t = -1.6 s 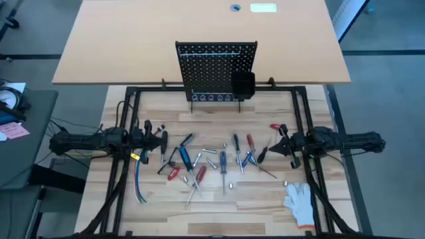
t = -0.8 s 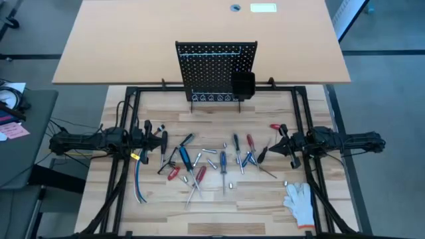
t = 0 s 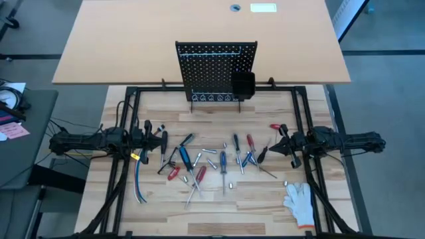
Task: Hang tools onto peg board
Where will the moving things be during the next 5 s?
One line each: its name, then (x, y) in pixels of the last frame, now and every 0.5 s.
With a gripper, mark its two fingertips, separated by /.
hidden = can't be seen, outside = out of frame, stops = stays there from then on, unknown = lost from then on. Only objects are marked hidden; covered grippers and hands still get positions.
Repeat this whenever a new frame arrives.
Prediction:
large blue and black screwdriver: (189, 165) (189, 165) (189, 165) (189, 165) (189, 165) (189, 165) (188, 164) (189, 161) (199, 157) (212, 147) (210, 137)
red-handled screwdriver: (197, 182) (197, 182) (197, 182) (197, 182) (197, 182) (197, 182) (201, 179) (209, 173) (216, 169) stops
long silver socket: (197, 159) (197, 159) (197, 159) (197, 159) (197, 159) hidden hidden hidden hidden (205, 155) (205, 155)
robot's left gripper: (168, 142)/(168, 142) (168, 142)/(168, 142) (168, 142)/(168, 142) (168, 142)/(168, 142) (168, 142)/(168, 142) (168, 143)/(168, 143) (169, 144)/(169, 144) (169, 146)/(169, 146) (168, 151)/(168, 151) (169, 149)/(169, 149) (175, 138)/(175, 147)
robot's right gripper: (269, 150)/(269, 149) (276, 151)/(276, 150) (251, 142)/(251, 140) (223, 157)/(225, 150) (191, 160)/(193, 152) (182, 158)/(186, 150) (180, 163)/(186, 154) (183, 161)/(185, 156) (192, 154)/(195, 148) (209, 146)/(209, 139) (207, 137)/(205, 129)

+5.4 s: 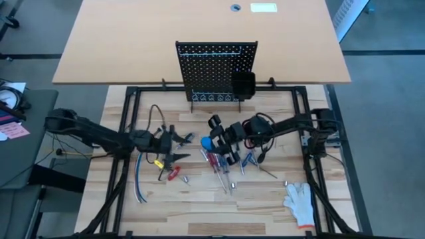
large blue and black screwdriver: (210, 147) (207, 153) (204, 157) (204, 159) (207, 151) (205, 157) (198, 169) (199, 166) (200, 161) (200, 151) (200, 141)
robot's left gripper: (193, 143)/(192, 155) (212, 148)/(211, 160) (212, 151)/(211, 161) (212, 154)/(212, 156) (211, 157)/(211, 158) (198, 165)/(198, 165) (192, 176)/(192, 176) (192, 176)/(192, 176) (195, 157)/(194, 162) (195, 145)/(196, 151) (190, 135)/(193, 141)
robot's right gripper: (207, 151)/(203, 144) (204, 157)/(201, 148) (202, 160)/(200, 152) (202, 163)/(200, 154) (198, 159)/(197, 145) (205, 165)/(201, 151) (204, 176)/(197, 163) (203, 177)/(198, 170) (196, 154)/(196, 147) (196, 133)/(199, 126) (196, 129)/(200, 123)

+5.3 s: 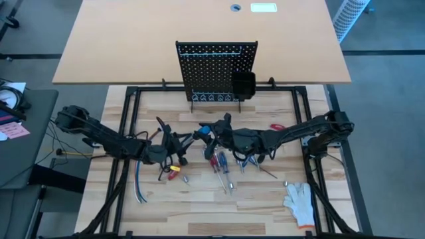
large blue and black screwdriver: (200, 135) (200, 135) (201, 136) (193, 155) (192, 157) (192, 157) (196, 158) (197, 153) (198, 144) stops
robot's left gripper: (191, 134)/(194, 140) (192, 133)/(193, 134) (196, 141)/(196, 142) (192, 163)/(192, 163) (191, 165)/(191, 165) (192, 164)/(192, 165) (194, 166)/(194, 166) (195, 162)/(195, 164) (195, 149)/(195, 154) (194, 150)/(194, 151) (195, 154)/(195, 159)
robot's right gripper: (196, 130)/(200, 124) (196, 130)/(200, 123) (195, 136)/(201, 124) (204, 162)/(204, 147) (192, 164)/(190, 151) (192, 163)/(191, 153) (194, 169)/(190, 152) (191, 156)/(191, 147) (192, 140)/(193, 133) (192, 142)/(193, 135) (192, 147)/(192, 140)

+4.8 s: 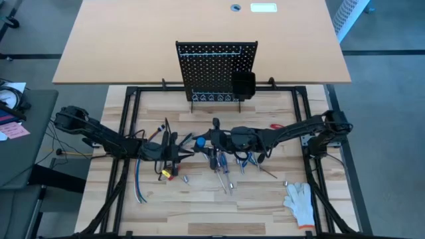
large blue and black screwdriver: (199, 145) (199, 145) (199, 145) (197, 127) (193, 92) (189, 58) (187, 48) (185, 48) stops
robot's left gripper: (194, 153)/(194, 154) (195, 152)/(195, 159) (195, 154)/(195, 155) (195, 151)/(195, 151) (192, 119)/(192, 119) (190, 74)/(190, 74) (188, 65)/(188, 65) (188, 67)/(188, 67) (190, 70)/(192, 72) (175, 81)/(179, 85) (168, 119)/(169, 121)
robot's right gripper: (192, 147)/(192, 139) (191, 147)/(192, 139) (191, 147)/(192, 139) (196, 145)/(199, 129) (208, 147)/(213, 130) (208, 147)/(213, 130) (208, 147)/(213, 130) (208, 147)/(213, 130) (208, 148)/(213, 130) (207, 148)/(212, 131) (200, 158)/(201, 142)

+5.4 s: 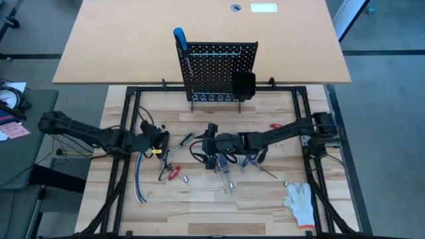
grey and black screwdriver: (183, 143) (183, 143) (183, 143) (183, 143) (183, 143) (183, 143) (183, 143) (182, 137) (177, 129) (173, 128) (173, 131)
robot's left gripper: (169, 134)/(169, 134) (173, 139)/(173, 139) (172, 138)/(173, 141) (173, 141)/(175, 146) (172, 140)/(174, 145) (178, 138)/(181, 144) (181, 141)/(184, 147) (184, 137)/(185, 139) (178, 125)/(179, 128) (175, 128)/(175, 131) (176, 131)/(176, 134)
robot's right gripper: (192, 153)/(193, 138) (190, 158)/(189, 143) (188, 161)/(186, 148) (189, 154)/(188, 149) (196, 157)/(195, 148) (204, 152)/(203, 143) (203, 153)/(203, 145) (205, 154)/(204, 145) (194, 147)/(194, 138) (178, 148)/(178, 139) (173, 149)/(173, 144)

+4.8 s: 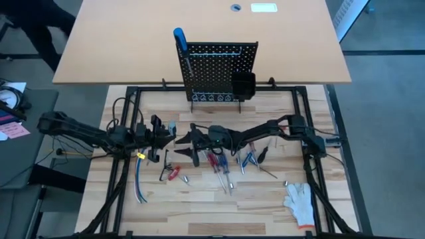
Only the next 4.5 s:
grey and black screwdriver: (173, 131) (174, 131) (172, 134) (180, 104) (189, 73) (195, 49) (194, 49) (194, 50) (195, 47) (192, 47)
robot's left gripper: (176, 132)/(176, 135) (177, 131)/(177, 134) (176, 129)/(176, 136) (162, 118)/(165, 126) (164, 117)/(167, 126) stops
robot's right gripper: (174, 151)/(174, 143) (173, 147)/(173, 146) (176, 147)/(176, 146) (184, 130)/(184, 129) (194, 79)/(194, 79) (193, 76)/(193, 75) (195, 70)/(196, 69) (193, 73)/(193, 72) (194, 71)/(195, 70) (194, 79)/(198, 75)

